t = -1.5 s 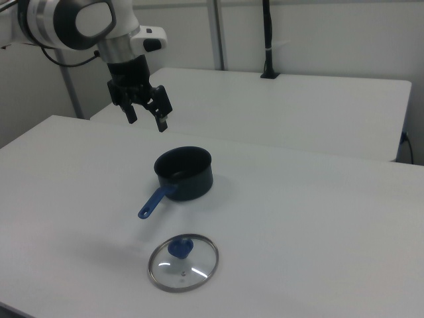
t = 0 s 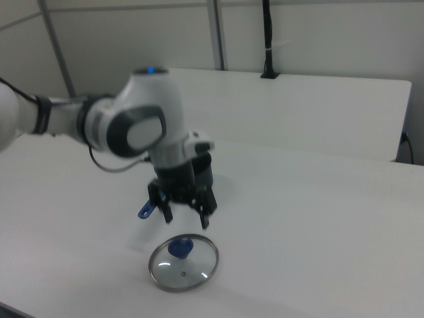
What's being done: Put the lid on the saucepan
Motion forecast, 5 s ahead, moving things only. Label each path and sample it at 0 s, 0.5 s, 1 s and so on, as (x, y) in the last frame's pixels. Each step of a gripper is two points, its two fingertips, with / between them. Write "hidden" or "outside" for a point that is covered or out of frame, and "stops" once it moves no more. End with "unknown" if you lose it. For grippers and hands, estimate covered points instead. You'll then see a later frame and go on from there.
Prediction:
glass lid with blue knob: (184, 262) (184, 261) (183, 259) (183, 256) (183, 254) (192, 238) (203, 219) (206, 201) (198, 182) (190, 164) (184, 157)
gripper: (203, 225)/(170, 220) (200, 255)/(167, 248) (198, 251)/(167, 241) (193, 231)/(163, 220) (195, 239)/(165, 229) (191, 249)/(165, 241) (188, 246)/(173, 242) (218, 182)/(204, 177) (197, 155)/(188, 149) (190, 157)/(183, 150) (182, 158)/(175, 151)

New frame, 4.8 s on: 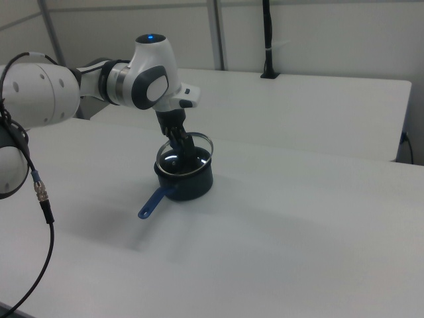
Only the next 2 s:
glass lid with blue knob: (185, 154) (183, 161) stops
gripper: (184, 157)/(177, 151) (181, 162)/(173, 153) (186, 151)/(171, 137) (164, 115)/(147, 100) (159, 122)/(135, 113)

